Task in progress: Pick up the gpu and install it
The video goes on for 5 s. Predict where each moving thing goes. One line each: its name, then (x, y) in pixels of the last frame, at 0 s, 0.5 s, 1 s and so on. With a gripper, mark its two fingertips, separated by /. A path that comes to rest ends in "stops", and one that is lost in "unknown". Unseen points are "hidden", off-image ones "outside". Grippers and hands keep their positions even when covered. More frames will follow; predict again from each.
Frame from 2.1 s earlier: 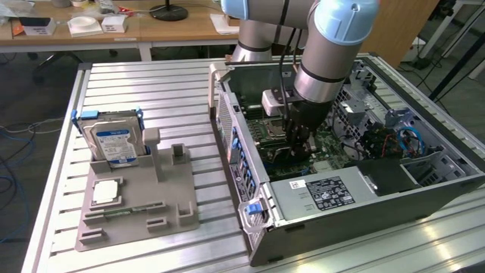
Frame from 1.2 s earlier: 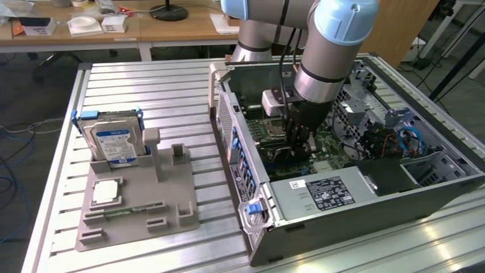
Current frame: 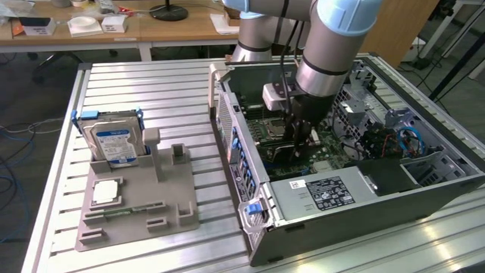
gripper: (286, 141)/(294, 158) (287, 136)/(295, 153) (289, 140)/(293, 149) (290, 143)/(291, 146) (290, 144)/(291, 144) (290, 144)/(290, 144) (290, 143)/(290, 143) (290, 143)/(290, 143) (289, 146)/(289, 146) (287, 146)/(288, 146) (282, 144)/(282, 144)

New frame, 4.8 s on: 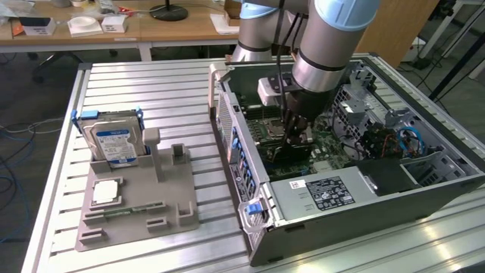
gripper: (284, 144)/(285, 145) (276, 143)/(276, 144) (267, 143)/(267, 143) (259, 139)/(259, 140) (259, 139)/(259, 139) (256, 140)/(256, 140) (254, 140)/(254, 141) stops

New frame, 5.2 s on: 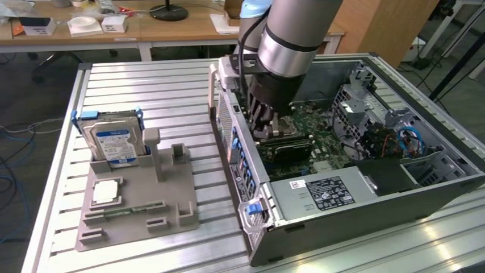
gripper: (253, 139)/(253, 139) (253, 141)/(253, 141) (252, 141)/(252, 141) (251, 140)/(251, 140) (251, 141)/(251, 141) (251, 140)/(251, 140) (252, 133)/(252, 133) (252, 128)/(252, 128) (253, 124)/(253, 125) (258, 117)/(258, 117) (262, 112)/(262, 112)

